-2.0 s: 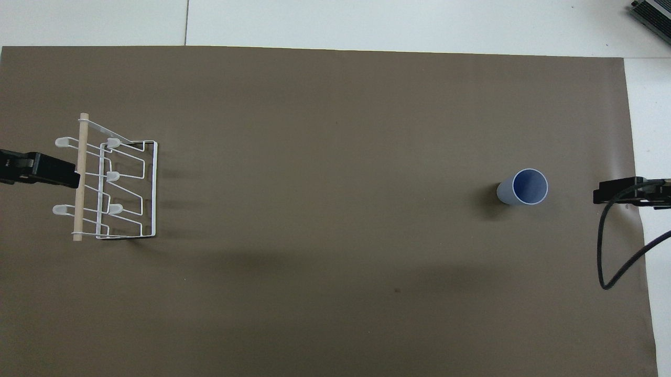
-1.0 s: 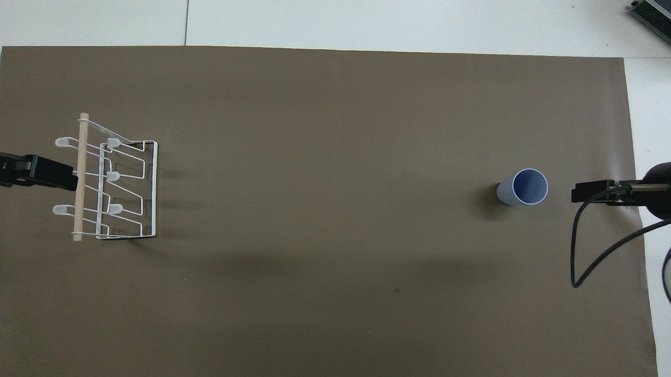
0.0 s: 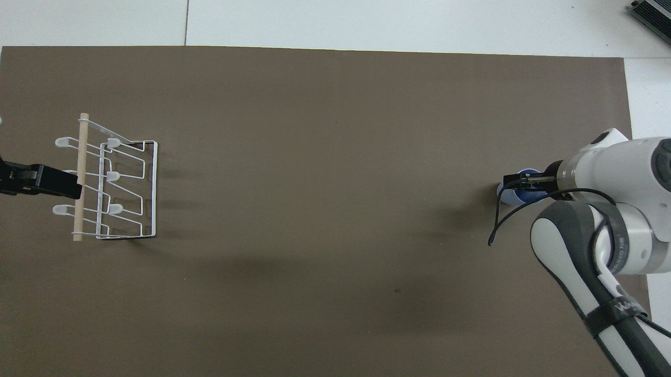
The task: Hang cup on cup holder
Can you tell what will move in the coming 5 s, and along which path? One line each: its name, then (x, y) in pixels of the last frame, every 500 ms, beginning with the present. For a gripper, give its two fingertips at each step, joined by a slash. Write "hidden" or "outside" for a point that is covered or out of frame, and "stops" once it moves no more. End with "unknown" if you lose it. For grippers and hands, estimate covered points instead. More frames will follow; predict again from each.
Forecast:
blue plastic cup: (522, 187) (522, 187) (522, 187) (522, 187) (522, 188) (520, 188) (516, 188) (489, 187) (418, 187) (380, 185) (299, 165)
robot's left gripper: (73, 191)/(13, 187) (75, 193)/(15, 189) (76, 192)/(16, 188) (76, 190)/(17, 187) (77, 191)/(17, 187) (77, 193)/(17, 190) (78, 198)/(19, 195) (79, 198)/(20, 195) (97, 186)/(45, 199) (120, 167)/(87, 211) (140, 149)/(140, 209)
robot's right gripper: (552, 185)/(510, 184) (544, 182)/(503, 182) (534, 184)/(494, 185) (525, 189)/(487, 190) (512, 190)/(496, 191) (506, 190)/(503, 190) (503, 190)/(501, 190) (471, 189)/(469, 189) (396, 190)/(394, 190) (332, 172)/(330, 172) (287, 160)/(286, 160)

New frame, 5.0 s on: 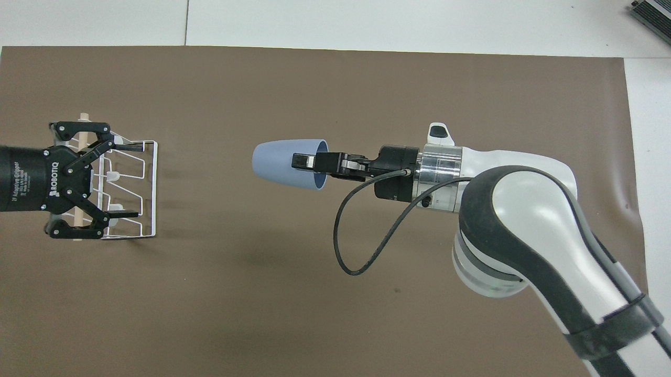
blue plastic cup: (290, 163) (241, 165) (205, 170) (194, 173) (194, 174) (195, 176) (197, 181) (203, 190) (187, 191) (132, 182) (93, 157)
robot's left gripper: (141, 149)/(143, 209) (153, 144)/(160, 207) (166, 135)/(175, 199) (160, 126)/(173, 190) (175, 136)/(181, 199) (176, 142)/(179, 193) (184, 152)/(185, 200) (187, 156)/(186, 204) (167, 159)/(161, 204) (112, 151)/(97, 190) (68, 122)/(45, 157)
robot's right gripper: (283, 160)/(282, 159) (234, 163)/(232, 162) (203, 171)/(201, 170) (198, 172)/(195, 171) (199, 170)/(197, 170) (197, 173)/(195, 173) (202, 174)/(193, 170) (224, 176)/(192, 159) (232, 174)/(191, 169) (274, 150)/(225, 172) (359, 145)/(319, 182)

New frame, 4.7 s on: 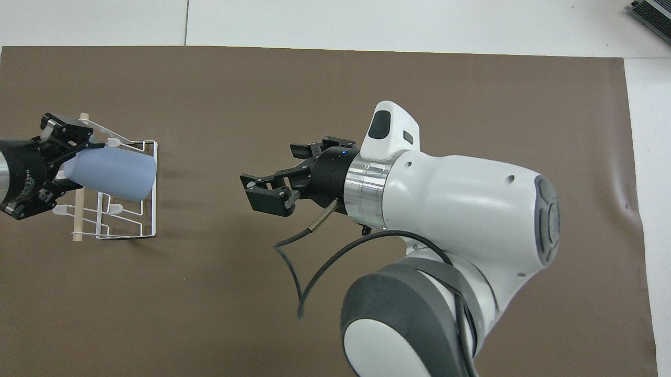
blue plastic cup: (110, 172) (83, 149) (88, 133) (92, 133) (107, 147) (117, 153) (126, 152) stops
robot's left gripper: (95, 143)/(77, 180) (66, 113)/(41, 146) (75, 104)/(48, 132) (86, 110)/(59, 137) (97, 121)/(70, 146) (111, 132)/(85, 155) (118, 132)/(86, 160) (94, 108)/(54, 139) (93, 133)/(41, 157) (93, 169)/(38, 178) (85, 170)/(23, 176)
robot's right gripper: (293, 150)/(247, 180) (403, 138)/(363, 173) (542, 135)/(492, 157) (614, 149)/(561, 159) (602, 161)/(550, 166) (615, 165)/(561, 167) (615, 166)/(562, 167) (616, 166)/(562, 168) (622, 166)/(568, 168) stops

